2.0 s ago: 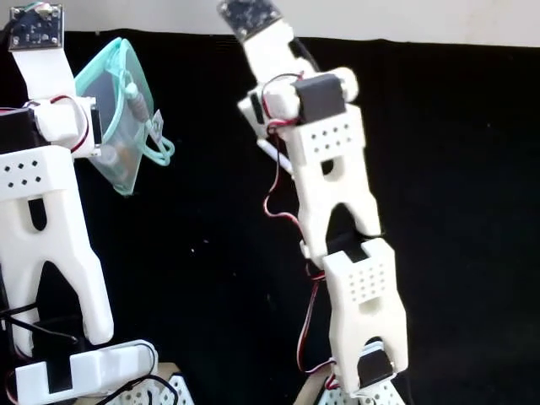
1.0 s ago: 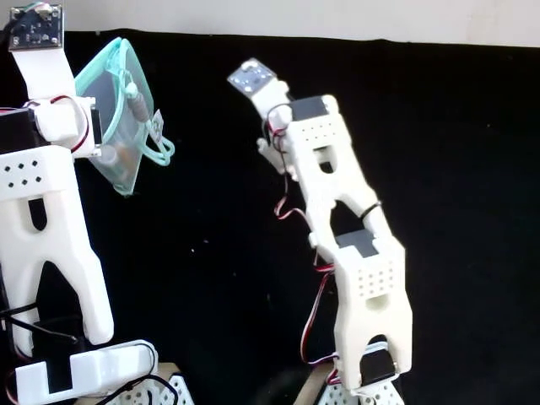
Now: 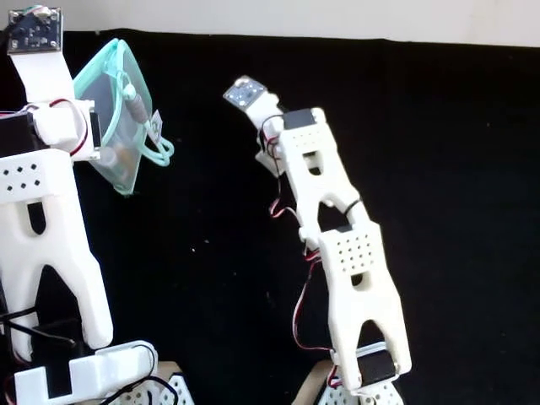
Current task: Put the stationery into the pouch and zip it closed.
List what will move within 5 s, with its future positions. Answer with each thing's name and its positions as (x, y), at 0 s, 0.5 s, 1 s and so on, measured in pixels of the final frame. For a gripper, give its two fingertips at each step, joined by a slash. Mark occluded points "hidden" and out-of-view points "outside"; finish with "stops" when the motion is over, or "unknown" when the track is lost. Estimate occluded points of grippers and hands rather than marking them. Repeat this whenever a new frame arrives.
white pen: (296, 173) (295, 169) (285, 127) (266, 91) (227, 52) (176, 33) (143, 23) (110, 12) (104, 16) (97, 35) (96, 73)
right gripper: (288, 171)/(297, 163) (286, 163)/(294, 157) (279, 117)/(289, 115) (260, 74)/(270, 73) (219, 19)/(232, 15) (158, 3)/(174, 0) (118, 1)/(133, 0) (78, 0)/(93, 0) (74, 0)/(91, 0) (73, 21)/(90, 17) (81, 61)/(97, 53)

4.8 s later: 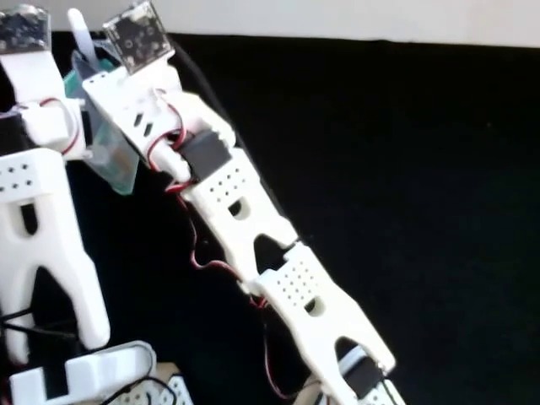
white pen: (92, 61) (103, 91) (110, 113) (111, 117) (106, 122) stops
right gripper: (74, 52)/(92, 43) (90, 74)/(104, 67) (103, 89)/(112, 84) (109, 94)/(123, 84) (116, 95)/(133, 84) (123, 106)/(144, 93) (133, 112)/(158, 98) (141, 109)/(164, 96) (144, 106)/(164, 94) (146, 102)/(159, 93) (145, 95)/(153, 89)

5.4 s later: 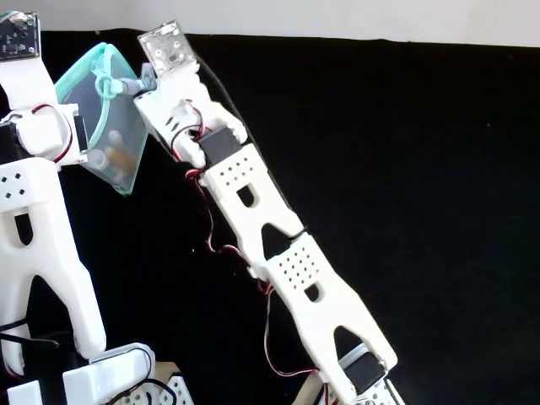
mesh pouch with mint trim: (105, 116) (106, 116) (107, 116) (114, 116) (126, 116) (144, 115) (186, 113) (226, 113) (233, 116) (238, 124) (240, 153)
left gripper: (65, 130)/(70, 132) (65, 130)/(70, 132) (65, 130)/(70, 132) (73, 127)/(78, 129) (87, 123)/(92, 125) (109, 116)/(114, 118) (149, 108)/(155, 110) (180, 105)/(185, 108) (182, 103)/(187, 105) (184, 102)/(189, 104) (186, 108)/(191, 111)
right gripper: (142, 84)/(149, 78) (153, 80)/(161, 75) (175, 83)/(182, 78) (190, 91)/(198, 86) (200, 98)/(207, 93) (217, 117)/(223, 112) (241, 147)/(249, 141) (256, 157)/(267, 152) (266, 157)/(277, 152) (273, 152)/(285, 147) (268, 134)/(280, 130)

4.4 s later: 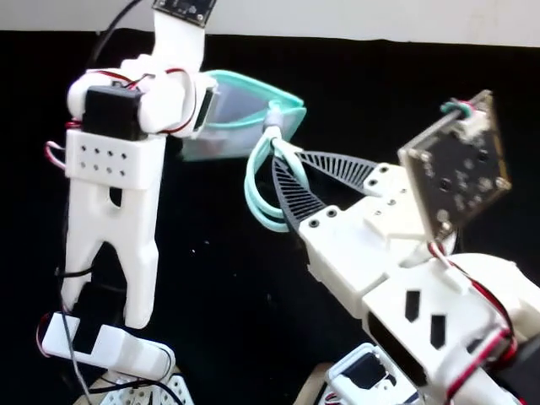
mesh pouch with mint trim: (238, 118) (240, 147) (242, 176) (236, 183) (229, 186) (226, 187) (225, 187) (238, 183) (260, 189) (267, 192) (269, 199)
left gripper: (183, 100)/(188, 103) (185, 107)/(190, 110) (188, 113)/(193, 117) (186, 135)/(201, 150) (183, 160)/(210, 190) (169, 161)/(193, 186) (146, 146)/(160, 152) (175, 141)/(183, 144) (226, 148)/(232, 152) (245, 150)/(250, 154) (255, 155)/(260, 158)
right gripper: (274, 156)/(286, 151) (269, 138)/(281, 133) (263, 119)/(276, 116) (261, 116)/(274, 112) (260, 116)/(274, 112) (260, 116)/(273, 112) (259, 116)/(273, 112) (260, 116)/(273, 112) (234, 138)/(247, 133) (225, 144)/(239, 138) (225, 144)/(239, 138)

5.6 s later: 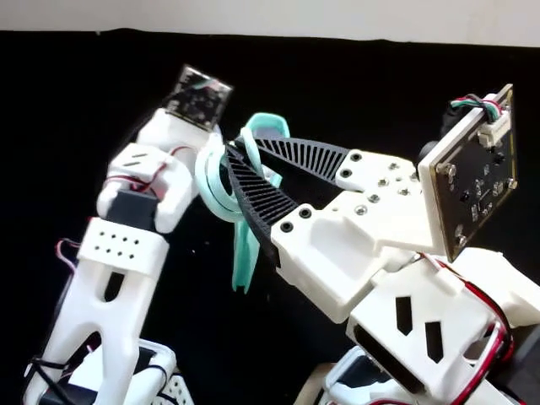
mesh pouch with mint trim: (256, 198) (256, 198) (256, 198) (250, 198) (246, 198) (238, 202) (228, 207) (231, 211) (234, 215) (238, 218) (249, 218)
left gripper: (210, 129)/(215, 132) (182, 123)/(187, 125) (161, 120)/(167, 121) (171, 142)/(178, 145) (186, 176)/(193, 180) (190, 192)/(201, 203) (184, 193)/(200, 210) (180, 185)/(193, 197) (175, 178)/(185, 185) (178, 169)/(185, 171) (206, 152)/(213, 154)
right gripper: (226, 144)/(240, 138) (226, 144)/(240, 138) (226, 144)/(240, 138) (213, 157)/(227, 150) (203, 165)/(217, 158) (201, 160)/(215, 152) (200, 152)/(214, 144) (208, 145)/(223, 138) (217, 138)/(232, 132) (222, 135)/(237, 129) (214, 145)/(229, 138)

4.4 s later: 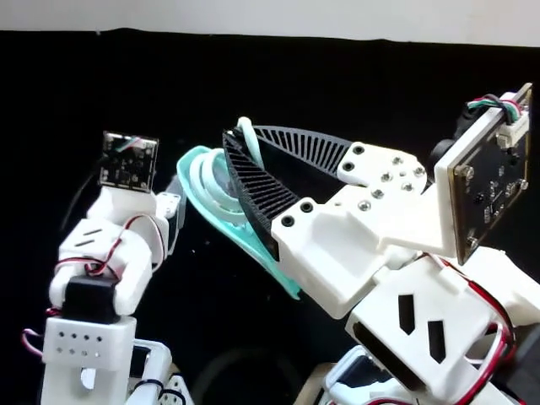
mesh pouch with mint trim: (236, 218) (247, 218) (258, 219) (264, 223) (261, 231) (258, 239) (257, 240) (257, 240) (246, 239) (236, 237) (233, 237)
left gripper: (172, 172)/(179, 175) (201, 155)/(207, 157) (229, 138)/(236, 140) (232, 125)/(239, 126) (197, 116)/(204, 117) (162, 107)/(168, 108) (147, 161)/(153, 161) (136, 230)/(143, 230) (165, 237)/(172, 239) (194, 244)/(201, 248) (209, 248)/(223, 258)
right gripper: (224, 132)/(239, 127) (216, 143)/(231, 136) (208, 153)/(223, 146) (199, 161)/(214, 152) (190, 164)/(204, 155) (180, 166)/(193, 158) (178, 167)/(191, 159) (178, 166)/(191, 159) (169, 163)/(182, 155) (160, 159)/(173, 151) (155, 154)/(167, 146)

